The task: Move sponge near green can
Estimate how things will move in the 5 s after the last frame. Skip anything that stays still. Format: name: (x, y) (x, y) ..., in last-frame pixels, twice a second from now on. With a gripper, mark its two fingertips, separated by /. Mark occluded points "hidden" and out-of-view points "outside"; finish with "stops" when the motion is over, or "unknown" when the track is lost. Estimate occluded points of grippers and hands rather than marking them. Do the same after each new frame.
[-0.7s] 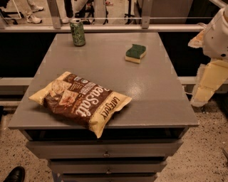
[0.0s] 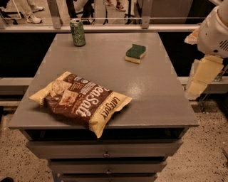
green and yellow sponge: (136, 54) (136, 54) (136, 54) (136, 54) (136, 54) (135, 53) (134, 53) (132, 49) (128, 43) (121, 40) (110, 39)
robot gripper with yellow fingers: (191, 98)/(187, 93) (172, 79)/(170, 75) (155, 66)/(153, 62) (140, 60)/(140, 55) (133, 58)/(134, 52) (128, 57)/(129, 51) (126, 55)/(128, 51) (124, 52)/(126, 47) (120, 46)/(121, 41) (113, 42)/(114, 38) (102, 41)/(103, 37)

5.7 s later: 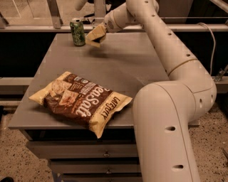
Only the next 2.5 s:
green and yellow sponge: (96, 38) (93, 37) (90, 37) (91, 41) stops
robot gripper with yellow fingers: (87, 39)/(89, 35) (84, 38)/(86, 34) (81, 38)/(83, 34) (80, 39)/(82, 34) (83, 38)/(85, 33) (101, 37)/(101, 33)

